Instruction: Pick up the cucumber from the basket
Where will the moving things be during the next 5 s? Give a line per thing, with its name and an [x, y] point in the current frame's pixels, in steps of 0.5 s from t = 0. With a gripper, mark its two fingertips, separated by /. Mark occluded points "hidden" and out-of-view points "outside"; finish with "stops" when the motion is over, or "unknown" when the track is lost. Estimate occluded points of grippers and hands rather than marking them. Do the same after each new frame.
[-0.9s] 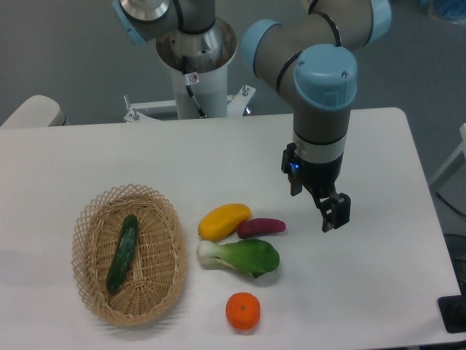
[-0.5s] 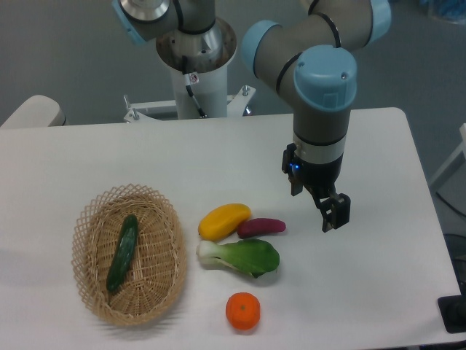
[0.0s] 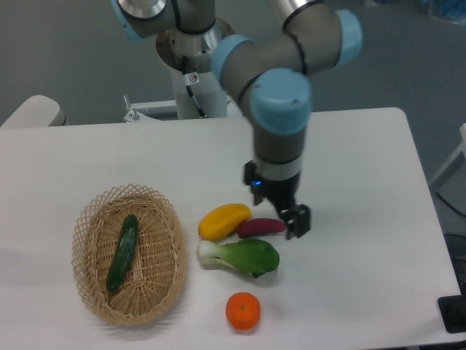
dark green cucumber: [122, 253] [122, 253] [122, 253] [122, 253] [122, 253] [122, 253] [122, 253] [119, 253] [143, 262] [174, 268] [271, 247]
gripper: [292, 235]/[262, 203] [226, 238]/[190, 219] [170, 239]/[130, 227] [154, 245]/[116, 234] [144, 248]/[108, 235] [141, 248]/[105, 236] [140, 250]/[108, 240] [132, 249]/[115, 243] [131, 256]/[114, 249] [189, 262]/[170, 254] [285, 247]/[267, 236]

